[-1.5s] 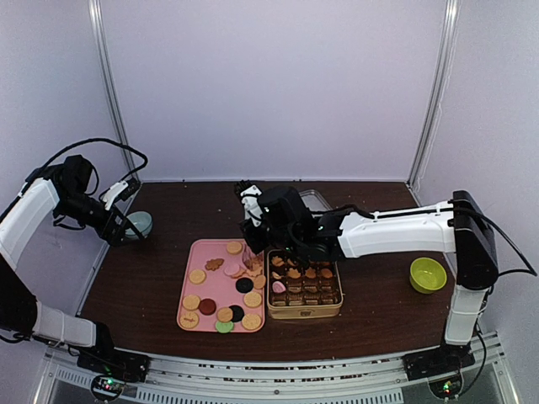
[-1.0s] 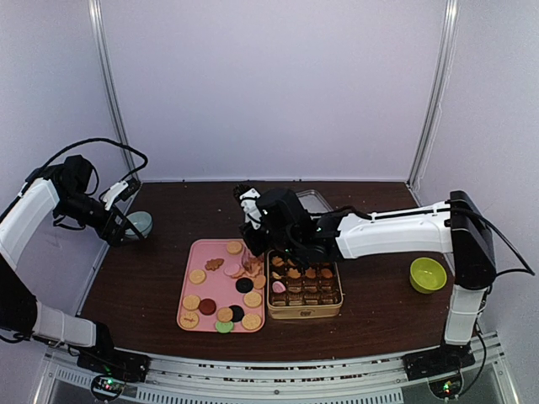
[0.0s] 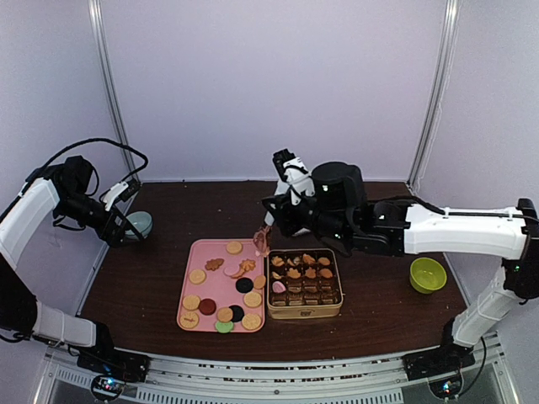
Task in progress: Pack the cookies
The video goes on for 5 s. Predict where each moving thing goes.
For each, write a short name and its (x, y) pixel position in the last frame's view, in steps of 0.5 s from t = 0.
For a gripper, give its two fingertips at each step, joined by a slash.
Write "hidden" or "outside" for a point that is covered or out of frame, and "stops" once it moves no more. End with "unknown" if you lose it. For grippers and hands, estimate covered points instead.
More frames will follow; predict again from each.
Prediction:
white-handled metal tongs: (271, 218) (287, 236) (302, 253) (298, 252) (287, 229) (250, 229) (245, 233) (246, 239) (247, 242) (250, 245) (252, 245)
orange leaf-shaped cookie: (262, 246) (280, 265) (298, 285) stops
tan flower-shaped cookie: (237, 272) (237, 272) (237, 272) (237, 272) (237, 272) (237, 272) (237, 272) (236, 273) (234, 274) (230, 277) (227, 279)
robot's right gripper: (265, 202)/(273, 197) (299, 233)/(307, 228) (293, 240)/(301, 235) (289, 241)/(299, 234) (279, 214)/(289, 208) (235, 216)/(245, 210) (228, 220)/(239, 213) (229, 226)/(241, 218) (229, 238)/(241, 230) (237, 238)/(249, 230) (238, 236)/(249, 229)

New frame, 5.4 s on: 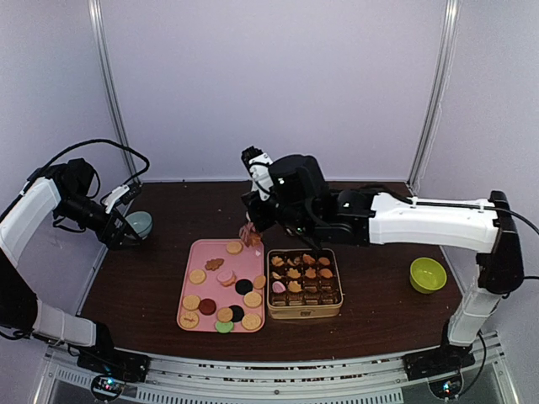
white-handled metal tongs: (255, 209) (309, 237) (314, 247) (318, 254) (318, 250) (317, 251) (307, 240) (273, 243) (251, 254) stops
orange swirl cookie: (251, 238) (303, 265) (307, 277) (313, 283) stops
robot's right gripper: (244, 199)/(256, 193) (303, 225)/(315, 219) (305, 236)/(317, 230) (308, 242)/(322, 235) (308, 235)/(320, 228) (308, 238)/(318, 232) (307, 239)/(316, 234) (248, 228)/(261, 220) (228, 241)/(240, 231) (233, 242)/(245, 232) (234, 244)/(245, 235)

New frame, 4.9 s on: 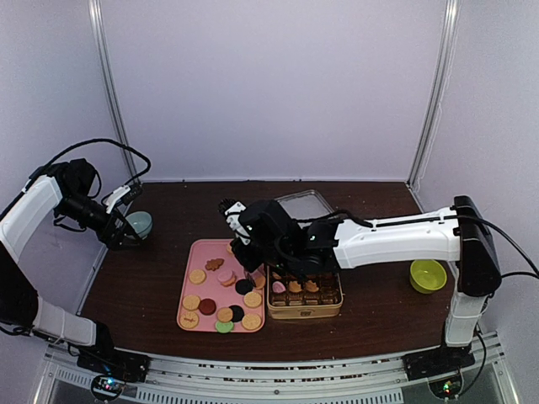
white-handled metal tongs: (250, 256) (253, 257) (255, 258) (264, 245) (323, 237) (338, 244) (334, 255) (304, 238) (259, 230) (230, 241) (216, 248)
small round orange cookie: (259, 281) (258, 283) (256, 285) (260, 277) (312, 271) (328, 277) (329, 286) stops
round black cookie: (243, 286) (242, 284) (241, 283) (239, 284) (239, 284) (239, 284) (239, 284) (239, 284) (239, 284) (244, 280) (249, 276)
robot's right gripper: (234, 244)/(245, 235) (243, 245)/(252, 238) (242, 246)/(251, 240) (248, 240)/(256, 235) (324, 214)/(332, 210) (334, 238)/(341, 233) (324, 246)/(330, 240) (317, 229)/(328, 221) (245, 217)/(258, 207) (202, 226)/(214, 216) (211, 231)/(218, 226)

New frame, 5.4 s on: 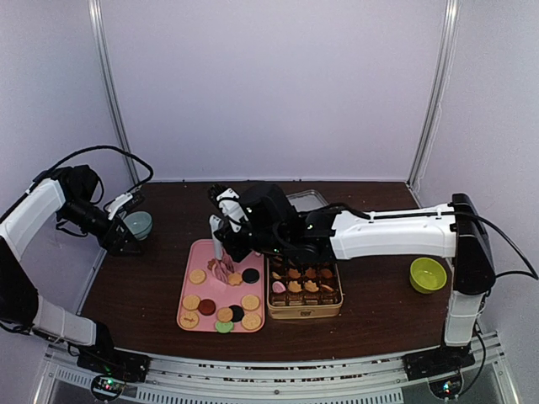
white-handled metal tongs: (220, 249) (240, 242) (239, 233) (195, 222) (177, 221) (171, 221) (172, 223) (172, 223) (173, 224) (177, 226) (183, 225)
robot's left gripper: (134, 240)/(144, 253) (134, 240)/(144, 253) (136, 240)/(145, 253) (166, 249)/(167, 260) (173, 248)/(176, 258) (151, 214)/(169, 221) (163, 222)/(178, 227) (161, 235)/(176, 239) (166, 234)/(174, 236) (163, 237)/(166, 238) (162, 237)/(170, 241)
robot's right gripper: (217, 233)/(224, 228) (224, 209)/(231, 205) (263, 225)/(269, 221) (211, 197)/(216, 195) (211, 198)/(216, 197) (234, 213)/(243, 210) (239, 222)/(248, 218) (239, 223)/(249, 218) (241, 226)/(251, 221) stops

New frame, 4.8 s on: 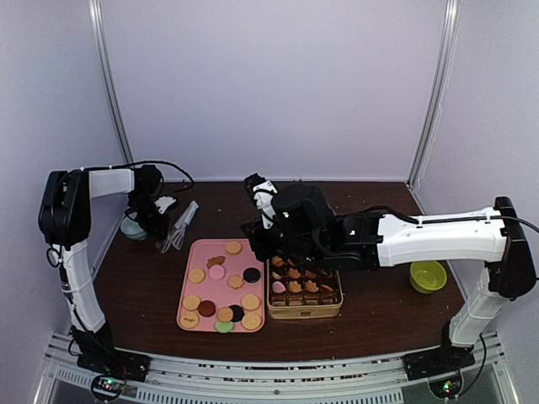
white-handled metal tongs: (179, 226) (187, 223) (194, 226) (206, 199) (212, 194) (213, 204) (215, 208) (218, 215) (226, 234) (235, 248) (239, 249)
robot's left gripper: (161, 236)/(166, 238) (162, 239)/(170, 244) (169, 238)/(169, 238) (177, 201)/(177, 201) (184, 223)/(184, 223) (186, 231)/(186, 231) (188, 233)/(188, 233) (189, 235)/(188, 235) (186, 231)/(186, 240) (144, 196)/(160, 213) (126, 192)/(148, 209)
robot's right gripper: (242, 228)/(251, 224) (242, 228)/(251, 224) (235, 231)/(255, 221) (231, 209)/(253, 205) (228, 191)/(237, 190) (229, 186)/(230, 187) (223, 194)/(222, 195) (222, 194)/(222, 195) (224, 211)/(228, 210) (230, 247)/(239, 240) (229, 256)/(240, 247)

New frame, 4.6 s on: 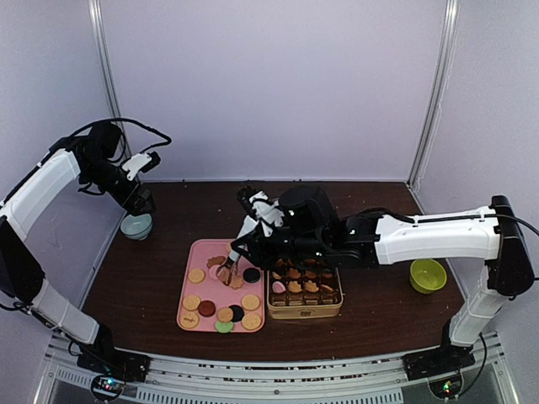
white-handled metal tongs: (238, 247) (239, 249) (240, 252) (240, 252) (242, 248) (286, 240) (294, 255) stops
tan flower-shaped cookie: (235, 281) (234, 281) (234, 280) (230, 277) (231, 270) (267, 266) (277, 283) (281, 296) (282, 297) (281, 298) (279, 301)
robot's right gripper: (232, 247)/(242, 240) (229, 254)/(240, 245) (227, 253)/(239, 244) (226, 255)/(238, 247) (233, 247)/(241, 242) (280, 241)/(288, 235) (287, 260)/(295, 254) (285, 262)/(295, 255) stops

